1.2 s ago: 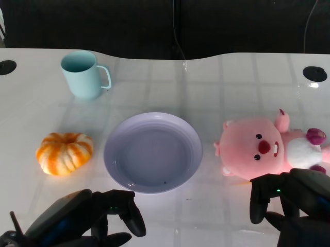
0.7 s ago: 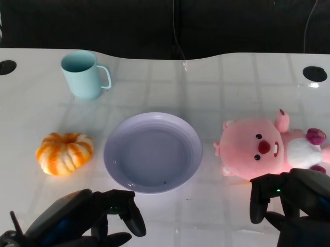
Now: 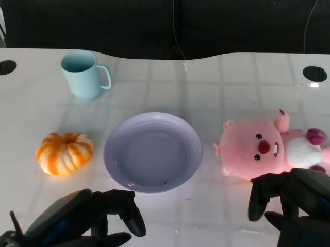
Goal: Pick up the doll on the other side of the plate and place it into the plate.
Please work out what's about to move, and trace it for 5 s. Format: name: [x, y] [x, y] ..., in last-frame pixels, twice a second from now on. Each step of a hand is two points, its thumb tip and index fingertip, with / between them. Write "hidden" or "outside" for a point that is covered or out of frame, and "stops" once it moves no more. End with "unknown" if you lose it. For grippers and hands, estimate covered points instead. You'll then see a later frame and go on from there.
pink plush doll: [270, 150] [270, 150] [270, 150] [271, 150] [271, 150] [270, 143] [266, 141] [252, 137] [233, 132] [198, 125] [151, 118]
left robot hand: [130, 236]/[142, 235] [130, 236]/[142, 235] [130, 236]/[141, 236] [130, 237]/[141, 236] [130, 237]/[141, 237] [131, 237]/[143, 237] [133, 238]/[144, 240] [134, 239]/[145, 242] [134, 240]/[146, 244] [136, 242]/[148, 246] [139, 244]/[151, 246]
right robot hand: [265, 214]/[253, 220] [259, 193]/[240, 172] [268, 186]/[256, 157] [276, 179]/[271, 142] [284, 171]/[286, 126] [284, 160]/[288, 127] [285, 158]/[283, 128] [275, 154]/[268, 123] [257, 144]/[248, 113] [221, 132]/[211, 105] [175, 118]/[164, 98]

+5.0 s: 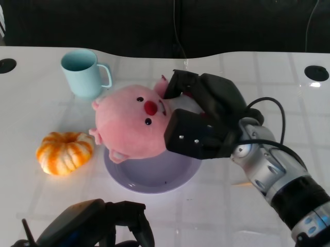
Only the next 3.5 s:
pink plush doll: [151, 118] [151, 125] [152, 132] [152, 135] stops
right robot hand: [175, 118]/[164, 98] [173, 128]/[160, 95] [170, 137]/[155, 93] [188, 154]/[172, 116] [222, 176]/[204, 157] [255, 199]/[236, 198] [260, 207]/[245, 209] [265, 215]/[255, 220]

